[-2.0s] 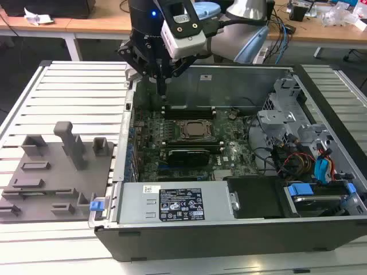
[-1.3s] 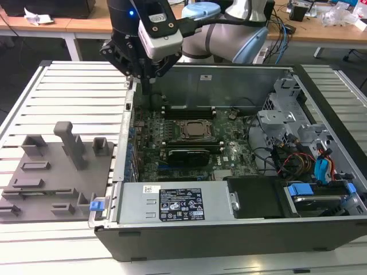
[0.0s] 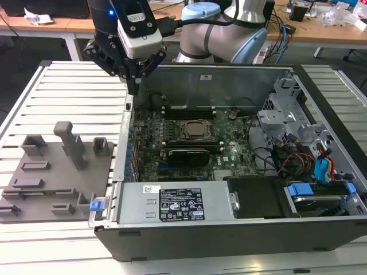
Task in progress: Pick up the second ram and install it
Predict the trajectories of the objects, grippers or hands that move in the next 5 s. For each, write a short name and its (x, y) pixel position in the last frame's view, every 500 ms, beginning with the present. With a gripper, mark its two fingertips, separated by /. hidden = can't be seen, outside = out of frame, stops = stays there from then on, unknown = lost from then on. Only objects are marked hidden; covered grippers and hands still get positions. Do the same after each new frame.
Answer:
robot gripper: (131, 95)/(135, 95) (126, 95)/(130, 95) (121, 95)/(125, 95) (117, 95)/(120, 95) (111, 95)/(115, 95) (105, 95)/(109, 95) (99, 95)/(103, 95) (91, 95)/(95, 95) (83, 95)/(87, 95) (79, 95)/(83, 95) (72, 95)/(76, 95)

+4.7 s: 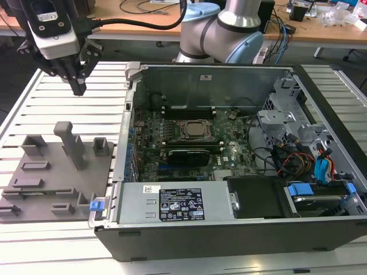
robot gripper: (77, 95)/(81, 95) (68, 95)/(72, 95) (60, 95)/(64, 95) (52, 96)/(56, 96) (46, 96)/(50, 96) (40, 97)/(44, 97) (35, 98)/(39, 98) (29, 99)/(33, 99) (25, 101)/(29, 101) (22, 105)/(26, 105) (18, 108)/(22, 108)

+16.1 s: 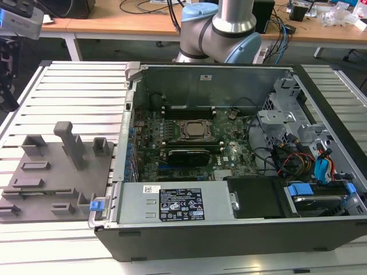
robot gripper: (15, 111)/(18, 108) (15, 111)/(18, 108) (15, 111)/(17, 108) (13, 113)/(19, 106) (12, 115)/(20, 106) (13, 117)/(22, 107) (14, 119)/(23, 109) (15, 120)/(23, 110) (16, 122)/(24, 112) (17, 123)/(25, 113) (18, 125)/(26, 115)

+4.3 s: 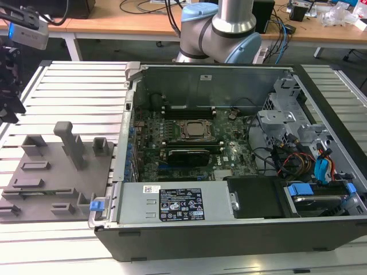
robot gripper: (17, 123)/(25, 112) (17, 124)/(26, 114) (18, 126)/(27, 115) (19, 126)/(27, 116) (20, 128)/(28, 118) (21, 129)/(29, 119) (22, 131)/(30, 121) (24, 135)/(32, 124) (26, 137)/(33, 126) (27, 138)/(35, 128) (28, 139)/(35, 129)

